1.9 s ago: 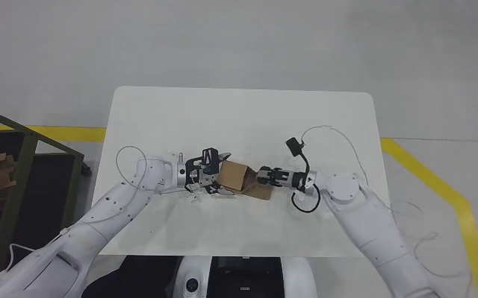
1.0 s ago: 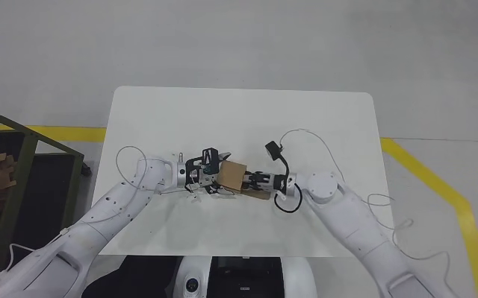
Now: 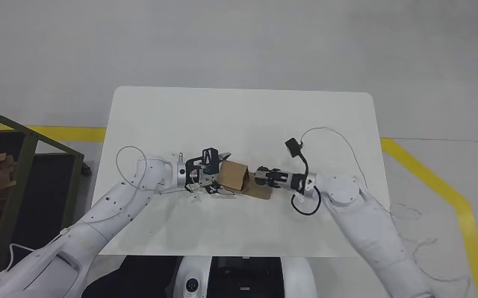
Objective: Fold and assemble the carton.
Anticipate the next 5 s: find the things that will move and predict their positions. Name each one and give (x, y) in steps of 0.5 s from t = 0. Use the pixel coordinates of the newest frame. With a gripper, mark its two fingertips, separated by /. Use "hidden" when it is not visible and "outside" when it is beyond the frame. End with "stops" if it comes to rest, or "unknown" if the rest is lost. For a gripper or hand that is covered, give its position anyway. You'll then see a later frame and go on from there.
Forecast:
robot's right gripper: (254, 173)/(254, 173) (269, 184)/(270, 185) (270, 184)/(273, 186) (267, 186)/(270, 188) (259, 186)/(262, 189) (251, 181)/(255, 184) (245, 178)/(251, 181) (246, 179)/(251, 183) (247, 178)/(249, 181) (249, 176)/(252, 179) (254, 180)/(258, 183)

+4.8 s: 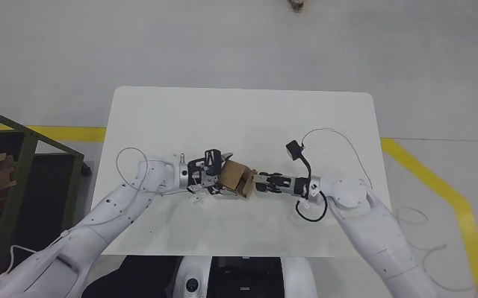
robot's left gripper: (232, 154)/(235, 196) (223, 150)/(229, 194) (216, 154)/(221, 196) (226, 153)/(228, 194) (228, 153)/(229, 195) (228, 154)/(230, 195) stops

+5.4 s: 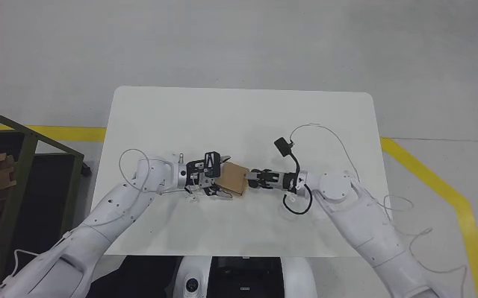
brown cardboard carton: (232, 179) (233, 178) (233, 178) (234, 178) (234, 178) (236, 173) (241, 162) stops
robot's left gripper: (230, 156)/(231, 199) (227, 155)/(230, 197) (230, 156)/(232, 198) (227, 153)/(230, 195) (204, 152)/(211, 195) (187, 138)/(201, 181) (191, 140)/(203, 183) (192, 139)/(203, 182) stops
robot's right gripper: (244, 175)/(247, 177) (244, 181)/(248, 184) (239, 183)/(243, 185) (246, 176)/(254, 181) (229, 207)/(241, 204) (215, 204)/(230, 202) (238, 167)/(252, 171) (241, 184)/(264, 159) (236, 186)/(265, 157) (233, 185)/(260, 156) (236, 176)/(255, 156)

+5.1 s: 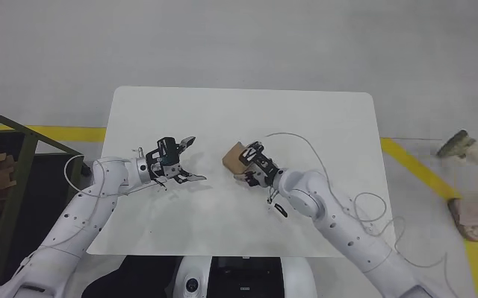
brown cardboard carton: (240, 160) (258, 141) (277, 122) (281, 117) (262, 132) (249, 154) (248, 164) (250, 169) stops
robot's right gripper: (235, 177)/(254, 157) (235, 168)/(254, 145) (265, 149)/(290, 115) (281, 162)/(306, 115) (259, 162)/(278, 128) (244, 178)/(262, 156) (246, 182)/(265, 163) (236, 187)/(265, 159) (277, 155)/(313, 129) (328, 121)/(368, 108) (334, 118)/(377, 105)

